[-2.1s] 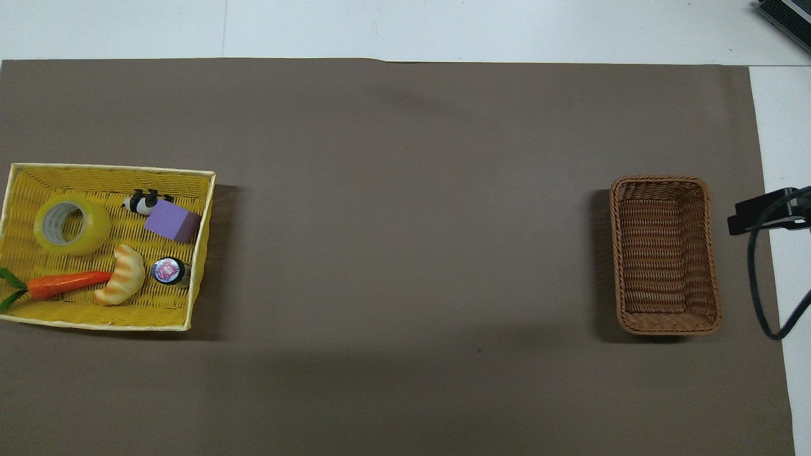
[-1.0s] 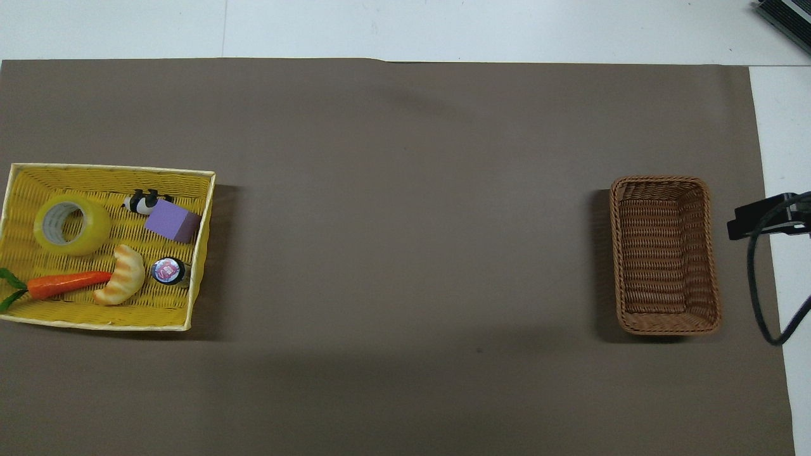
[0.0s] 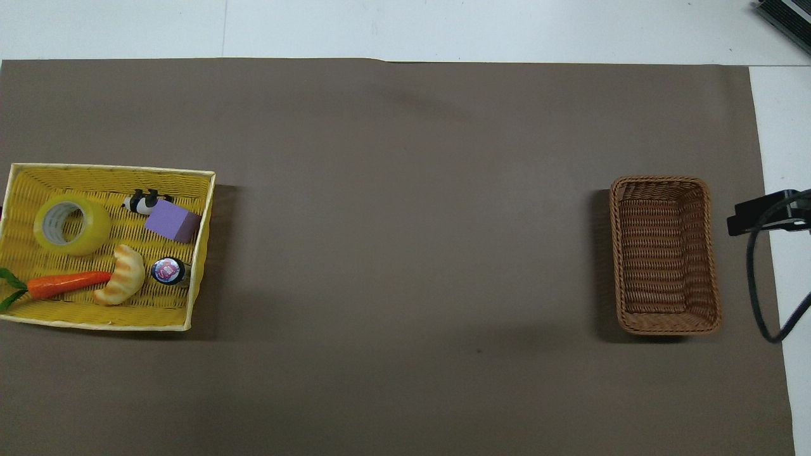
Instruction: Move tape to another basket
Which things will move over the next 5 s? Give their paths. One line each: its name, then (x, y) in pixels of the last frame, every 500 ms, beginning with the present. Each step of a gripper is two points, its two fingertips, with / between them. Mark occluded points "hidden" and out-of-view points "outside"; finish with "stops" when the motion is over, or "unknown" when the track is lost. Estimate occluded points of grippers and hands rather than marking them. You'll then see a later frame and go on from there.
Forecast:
yellow tape roll: (72, 224) (72, 224) (72, 224) (73, 224) (77, 226) (89, 228) (203, 220) (311, 212) (356, 214) (378, 218) (398, 215)
robot's left gripper: outside (21, 211)/outside (46, 217)/outside (62, 226)/(19, 223) (52, 223)/(41, 222) (63, 223)/(52, 221) (192, 215)/(181, 214) (299, 210)/(288, 211) (334, 214)/(323, 215) (359, 219)/(347, 220) (382, 218)/(371, 220)
robot's right gripper: outside/(736, 226) (778, 217)/(708, 221) (717, 214)/(661, 222) (678, 215)/(632, 228) (605, 222)/(563, 233) (537, 223)/(494, 234) (497, 232)/(452, 241) (461, 241)/(416, 249) (450, 218)/(409, 224) (437, 209)/(399, 209) (423, 209)/(395, 208)

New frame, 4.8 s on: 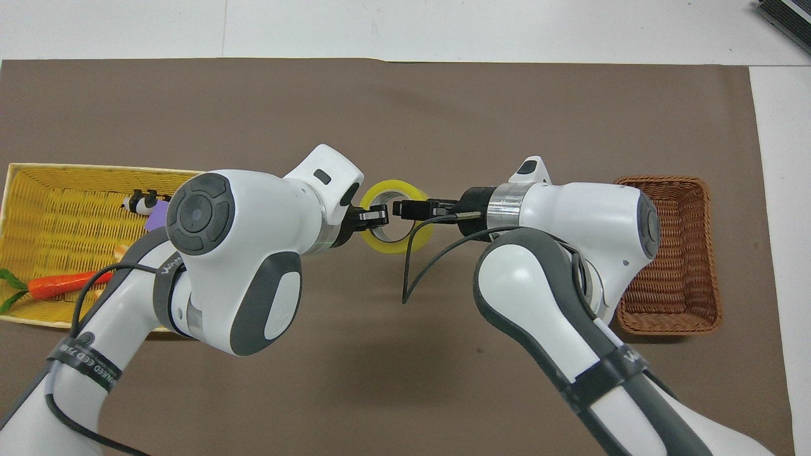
yellow tape roll: (394, 217) (401, 214) (394, 209) (403, 210) (466, 201) (536, 196) (616, 206) (669, 234) (670, 263) (670, 268) (667, 272)
robot's left gripper: (376, 218)/(365, 219) (381, 215)/(370, 217) (379, 195)/(340, 203) (287, 201)/(235, 212) (215, 212)/(158, 214) (128, 182)/(62, 173) (71, 184)/outside (61, 183)/outside stops
robot's right gripper: (433, 210)/(396, 209) (412, 205)/(400, 204) (404, 206)/(404, 206) (413, 207)/(413, 207) (466, 207)/(466, 207) (542, 193)/(542, 193) (630, 196)/(630, 196) (693, 238)/(693, 238) (689, 262)/(672, 261) (708, 260)/(661, 258) (712, 260)/(664, 258)

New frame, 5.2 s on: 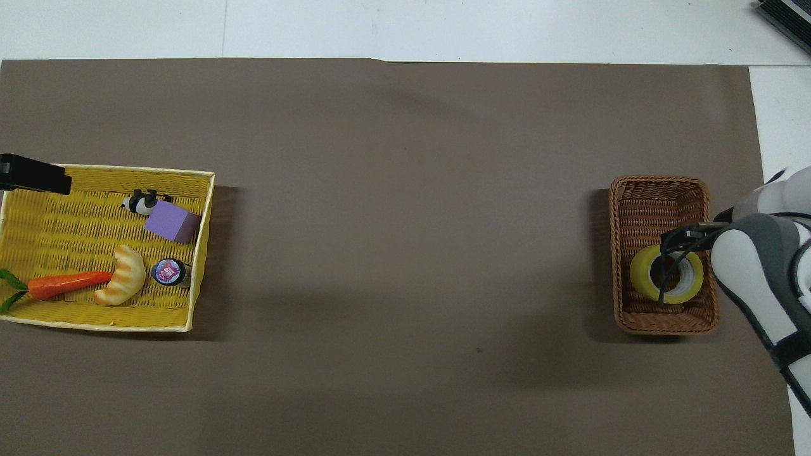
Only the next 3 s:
robot's right gripper: (713, 251)/(665, 249) (736, 184)/(680, 182) (723, 171)/(662, 171) (763, 195)/(693, 199) (770, 204)/(698, 208) (769, 205)/(697, 208) (777, 205)/(705, 208)

